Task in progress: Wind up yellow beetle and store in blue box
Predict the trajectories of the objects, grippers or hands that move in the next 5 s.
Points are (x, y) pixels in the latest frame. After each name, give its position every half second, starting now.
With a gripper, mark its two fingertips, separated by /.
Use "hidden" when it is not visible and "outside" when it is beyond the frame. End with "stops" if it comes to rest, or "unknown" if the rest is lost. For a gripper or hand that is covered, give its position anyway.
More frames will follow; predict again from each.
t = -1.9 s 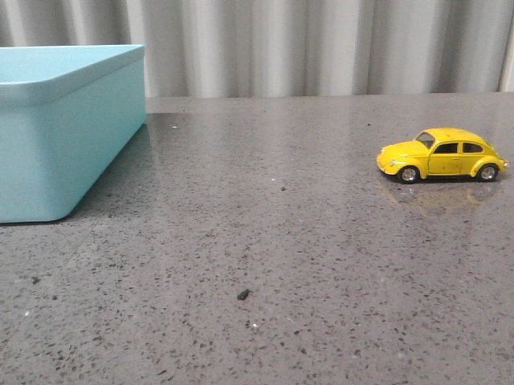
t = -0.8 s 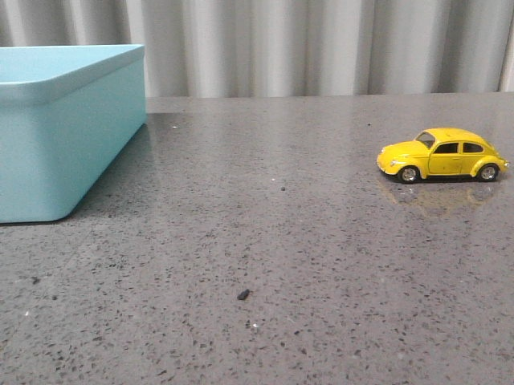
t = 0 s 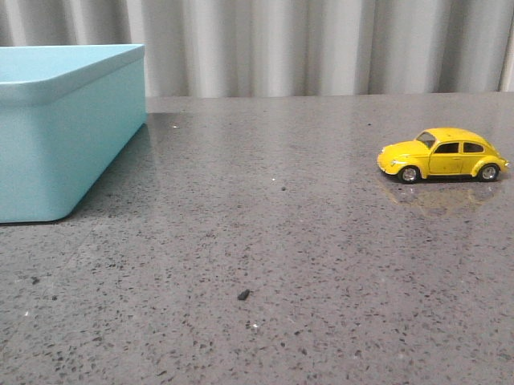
yellow toy beetle car: (443, 156) (443, 156) (443, 156) (443, 156) (443, 156) (443, 156) (443, 156) (443, 156) (443, 156) (456, 155) (478, 155)
robot's right gripper: outside outside outside outside outside outside (453, 21)/(453, 21) (425, 79)/(425, 79) (422, 115)/(422, 115) (413, 126)/(413, 126) (408, 129)/(408, 129)

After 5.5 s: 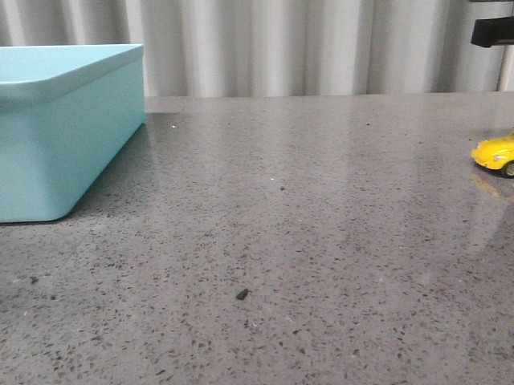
yellow toy beetle car: (500, 154) (458, 152) (275, 160) (165, 165) stops
robot's left gripper: outside outside outside outside outside outside (171, 32)/(169, 47) (184, 87)/(183, 113) (191, 126)/(189, 149) (191, 147)/(187, 171) (191, 151)/(187, 174)
robot's right gripper: outside (479, 4)/(479, 4) outside stops

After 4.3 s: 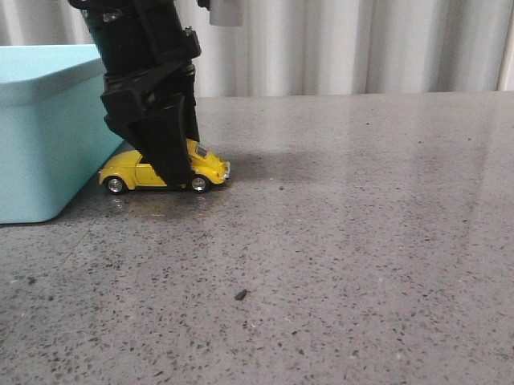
yellow toy beetle car: (165, 165) (165, 165) (169, 155) (184, 123) hidden hidden hidden hidden hidden hidden hidden
robot's left gripper: (191, 146)/(187, 170) (191, 151)/(187, 174) (190, 155)/(187, 171) (227, 24)/(231, 36) outside outside/(11, 45) outside/(0, 124) outside/(19, 110) outside outside outside

